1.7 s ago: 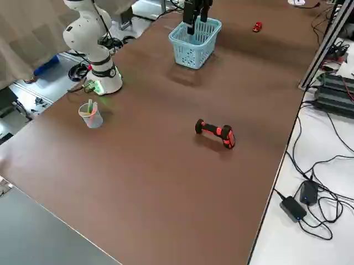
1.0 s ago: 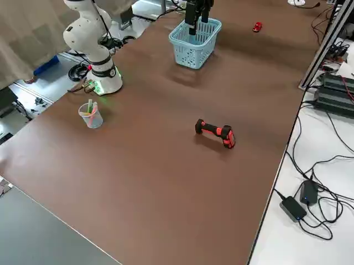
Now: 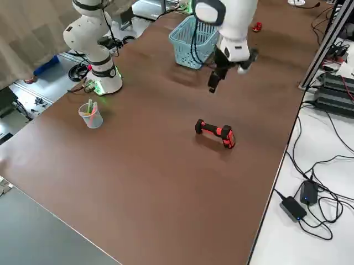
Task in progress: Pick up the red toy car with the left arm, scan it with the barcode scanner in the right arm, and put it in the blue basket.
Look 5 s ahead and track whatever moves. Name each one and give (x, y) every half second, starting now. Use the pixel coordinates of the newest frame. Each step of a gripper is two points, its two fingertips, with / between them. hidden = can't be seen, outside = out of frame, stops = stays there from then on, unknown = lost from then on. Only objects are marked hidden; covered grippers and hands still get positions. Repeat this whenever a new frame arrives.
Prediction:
red and black barcode scanner: (217, 132) (217, 132) (217, 132) (217, 132) (217, 132) (217, 132) (218, 132) (218, 131) (218, 130) (220, 122) (224, 103)
red toy car: (257, 27) (257, 27) (257, 27) (257, 27) (257, 27) (257, 27) (257, 27) (262, 20) (270, 8) (275, 1) hidden
robot's left gripper: outside (274, 3)/outside (268, 12)/(257, 8) (265, 19)/(255, 15) (263, 23)/(253, 20) (262, 26)/(252, 23) (260, 27)/(255, 25) (265, 26)/(259, 25) (278, 8)/(272, 7) outside outside
robot's right gripper: (213, 91)/(222, 79) (217, 116)/(226, 103) (218, 127)/(227, 115) (217, 133)/(225, 122) (212, 135)/(219, 124) (210, 134)/(217, 124) (211, 132)/(217, 123) (212, 131)/(216, 125) (212, 130)/(216, 126) (216, 128)/(219, 123) (219, 105)/(223, 100)

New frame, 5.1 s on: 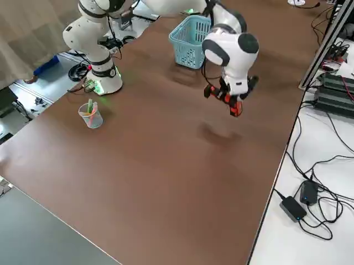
red and black barcode scanner: (225, 99) (224, 71) (224, 46) (224, 34) (224, 21) (226, 16) (227, 16) (229, 16) (228, 19) (226, 27) (225, 46)
robot's left gripper: outside outside (262, 1)/outside (259, 9)/(252, 7) (260, 7)/(252, 6) (258, 5)/(250, 4) (255, 6)/(248, 4) (255, 5)/(248, 4) (255, 6)/(248, 4) (254, 6)/(247, 4) (252, 4)/(245, 3)
robot's right gripper: (220, 97)/(223, 92) (220, 65)/(224, 59) (221, 46)/(225, 39) (221, 32)/(224, 25) (220, 21)/(223, 13) (224, 11)/(226, 3) (227, 10)/(229, 2) (228, 16)/(230, 9) (226, 17)/(228, 10) (224, 26)/(226, 18) (220, 52)/(222, 45)

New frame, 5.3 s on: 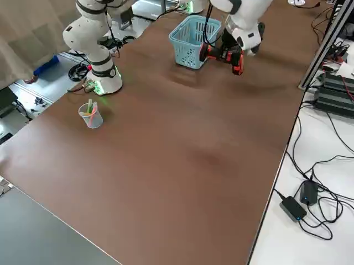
red and black barcode scanner: (224, 57) (225, 81) (226, 105) (224, 119) (219, 128) (217, 131) stops
robot's left gripper: (238, 4)/(231, 2) (215, 12)/(209, 9) (202, 21)/(196, 19) (200, 29)/(194, 27) (198, 37)/(193, 35) (197, 41)/(191, 38) (197, 45)/(192, 42) (196, 49)/(191, 46) (195, 50)/(190, 47) (197, 52)/(192, 50) (197, 53)/(192, 50)
robot's right gripper: (219, 60)/(221, 53) (223, 79)/(227, 74) (224, 108)/(227, 103) (218, 120)/(221, 115) (213, 130)/(216, 125) (210, 131)/(213, 126) (211, 133)/(214, 128) (207, 134)/(211, 128) (208, 136)/(215, 124) (216, 124)/(224, 111) (215, 103)/(224, 88)

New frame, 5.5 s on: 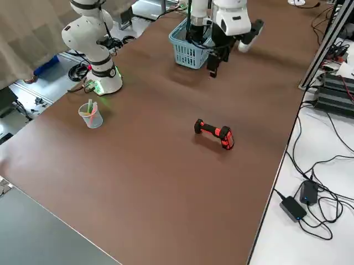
robot's left gripper: (201, 53)/(190, 47) (203, 49)/(192, 44) (212, 31)/(201, 26) (227, 14)/(215, 11) outside outside outside outside outside outside outside
robot's right gripper: (213, 76)/(224, 61) (206, 57)/(220, 44) (201, 42)/(215, 29) (200, 40)/(213, 26) (199, 40)/(211, 27) (200, 44)/(210, 31) (199, 44)/(211, 31) (199, 45)/(211, 32) (200, 45)/(212, 32) (203, 45)/(215, 32) (205, 45)/(217, 32)

